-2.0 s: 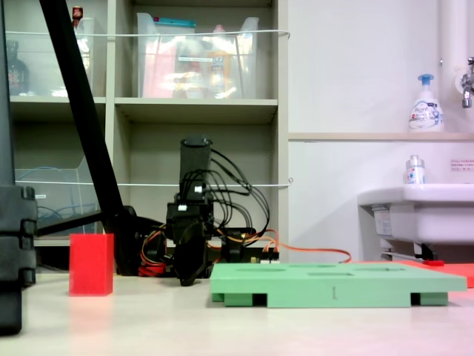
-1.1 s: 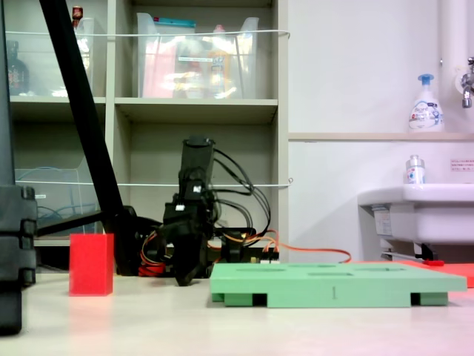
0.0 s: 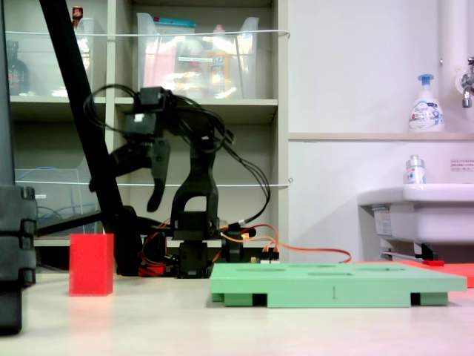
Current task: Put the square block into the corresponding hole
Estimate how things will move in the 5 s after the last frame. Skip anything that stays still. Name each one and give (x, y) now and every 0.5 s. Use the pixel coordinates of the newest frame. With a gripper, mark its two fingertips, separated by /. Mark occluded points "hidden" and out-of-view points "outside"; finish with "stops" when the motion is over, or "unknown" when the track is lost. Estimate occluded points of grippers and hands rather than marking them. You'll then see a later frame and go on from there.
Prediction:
red square block: (91, 265) (91, 265) (91, 265) (98, 260) (104, 254) (111, 249) (177, 241) (243, 233) (300, 230) (322, 236) (329, 243)
gripper: (157, 214)/(161, 212) (144, 216)/(147, 226) (140, 232)/(145, 250) (142, 248)/(145, 262) (143, 251)/(145, 264) (144, 240)/(148, 250) (189, 211)/(219, 208) (243, 221)/(282, 218) (254, 238)/(294, 235) (274, 249)/(315, 244) (279, 255)/(321, 250)

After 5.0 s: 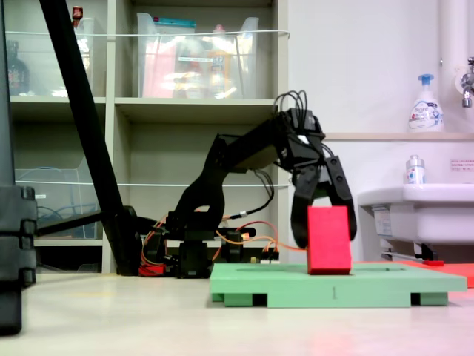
red square block: (329, 243) (330, 250) (331, 250) (331, 249) (331, 249) (330, 252) (330, 255) (330, 259) (331, 266) stops
gripper: (279, 255)/(321, 250) (281, 264)/(323, 259) (280, 275)/(323, 271) (282, 271)/(324, 267) (281, 263)/(323, 259) (278, 272)/(320, 270) (275, 282)/(317, 281) (256, 285)/(315, 282) (232, 221)/(302, 212) (175, 119)/(199, 77) (176, 266)/(182, 242)

